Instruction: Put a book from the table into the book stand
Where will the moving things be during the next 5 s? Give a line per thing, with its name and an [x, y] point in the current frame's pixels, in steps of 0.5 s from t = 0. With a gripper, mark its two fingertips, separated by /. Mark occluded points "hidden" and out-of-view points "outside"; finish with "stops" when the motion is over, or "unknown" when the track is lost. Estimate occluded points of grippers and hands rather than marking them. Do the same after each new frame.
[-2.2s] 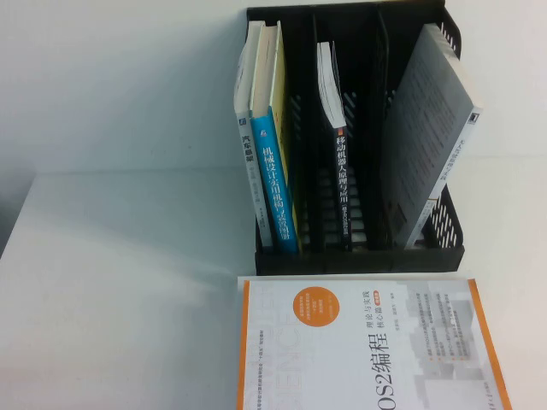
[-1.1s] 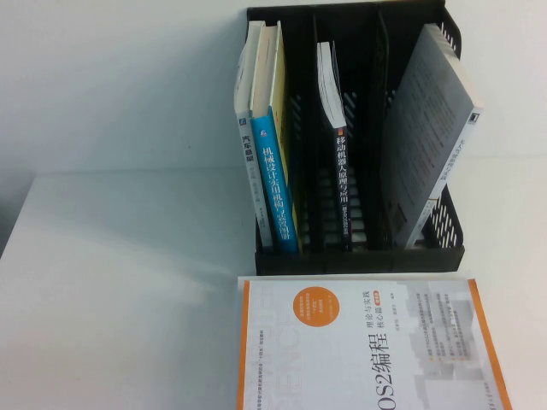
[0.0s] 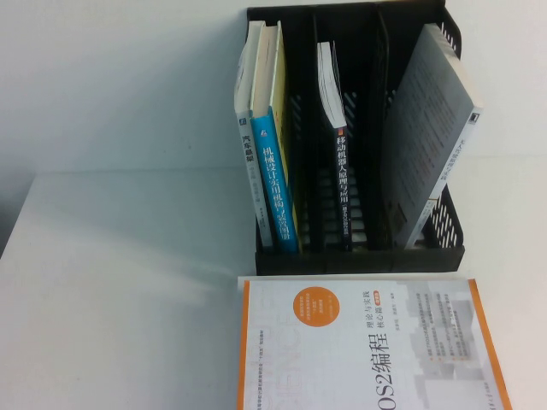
white and orange ROS2 book: [368, 357] [368, 357] [368, 357] [368, 357] [358, 357] [337, 355] [320, 354] [302, 352] [296, 256] [346, 94] [328, 89]
robot's left gripper: outside outside [81, 255]/[81, 255] [150, 264]/[150, 264] [168, 318]/[168, 318] [171, 344]/[200, 318] [211, 361]/[230, 331] [232, 350]/[235, 344] [221, 256]/[226, 251] [284, 35]/[294, 30] [266, 62]/[275, 57]
robot's right gripper: outside outside outside outside [523, 380]/[523, 380] [449, 385]/[449, 385] [441, 387]/[441, 387] [444, 390]/[444, 390] [473, 334]/[473, 334] [480, 336]/[480, 336] [489, 342]/[489, 342]

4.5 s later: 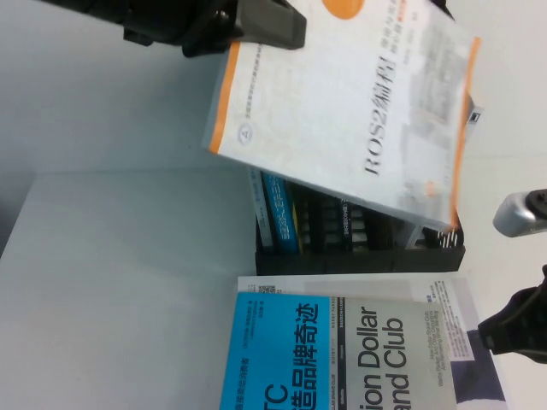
white and orange ROS2 book: [346, 94] [328, 89] [313, 89] [315, 108] [322, 143] [327, 175] [327, 175] [326, 173] [335, 125] [332, 144] [326, 177]
thin black book: [338, 143] [330, 149] [324, 154] stops
robot's left gripper: [284, 35]/[294, 30] [266, 62]/[275, 57] [266, 46]/[275, 40] [294, 82]/[303, 79] [286, 66]/[320, 53] [262, 71]/[263, 71] [107, 58]/[107, 58] [44, 141]/[44, 141] [33, 138]/[33, 138] [25, 137]/[25, 137] [21, 154]/[21, 154]
robot's right gripper: [480, 336]/[480, 336] [489, 342]/[489, 342] [491, 348]/[491, 348] [494, 345]/[494, 345] [500, 348]/[500, 348] [446, 360]/[446, 360] [337, 312]/[337, 312] [311, 300]/[311, 300] [315, 191]/[315, 191] [301, 99]/[301, 99] [330, 209]/[330, 209]

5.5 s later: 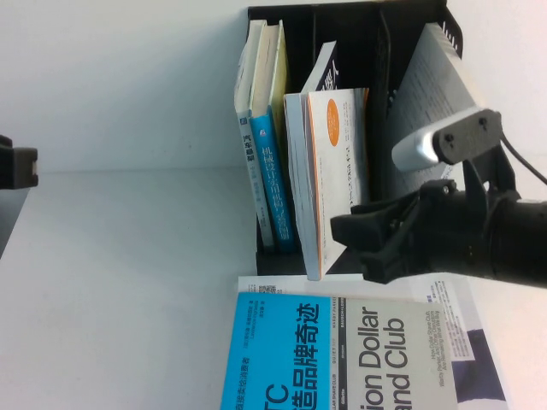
white and orange ROS2 book: [326, 177] [326, 177] [326, 177] [325, 176] [324, 173] [323, 170] [341, 157] [370, 137] [346, 126] stops
robot's left gripper: [12, 159]/[12, 159] [14, 206]/[14, 206] [12, 216]/[13, 216] [33, 215]/[33, 214] [42, 220]/[42, 220] [51, 223]/[51, 223] [50, 222]/[50, 222] [52, 212]/[52, 212] [67, 197]/[67, 197] [105, 276]/[105, 276] [128, 360]/[128, 360]
robot's right gripper: [328, 225]/[346, 216] [275, 238]/[314, 213] [343, 186]/[387, 161] [279, 209]/[338, 187] [264, 209]/[321, 194] [320, 202]/[332, 197] [333, 134]/[344, 129] [372, 105]/[387, 99] [350, 65]/[415, 27] outside [511, 344]/[514, 339]

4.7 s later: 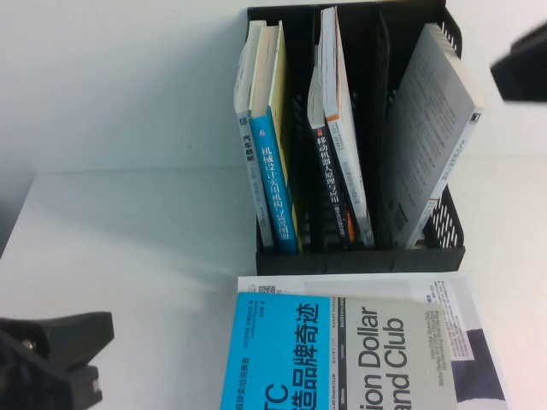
robot's left gripper: [117, 331]/[117, 331] [129, 364]/[129, 364] [128, 366]/[128, 366] [98, 367]/[98, 367] outside outside outside stops
robot's right gripper: [485, 90]/[501, 76] outside [533, 393]/[533, 393] outside outside outside outside outside outside outside outside

